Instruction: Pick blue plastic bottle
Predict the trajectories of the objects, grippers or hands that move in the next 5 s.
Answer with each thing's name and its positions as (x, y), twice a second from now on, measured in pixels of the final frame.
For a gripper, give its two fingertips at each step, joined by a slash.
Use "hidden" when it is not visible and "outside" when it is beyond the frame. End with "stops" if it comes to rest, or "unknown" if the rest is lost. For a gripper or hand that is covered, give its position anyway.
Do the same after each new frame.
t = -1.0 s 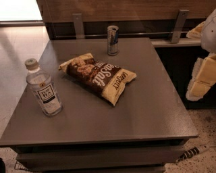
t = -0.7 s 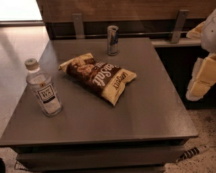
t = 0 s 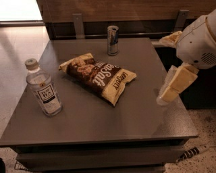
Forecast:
robot gripper: (161, 102)/(161, 41) (135, 105)/(136, 44) (110, 108)/(111, 47) (97, 108)/(99, 48) (94, 106)/(98, 48) (77, 100)/(86, 47) (57, 101)/(70, 50) (43, 107)/(56, 59) (37, 114)/(48, 70) (33, 105)/(43, 76) (32, 101)/(41, 79)

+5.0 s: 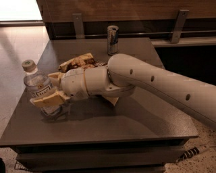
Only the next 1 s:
clear plastic tea bottle: (41, 89) (40, 86) (39, 75)
robot gripper: (32, 101)/(41, 79) (31, 99)/(40, 76) (30, 90)/(40, 66)

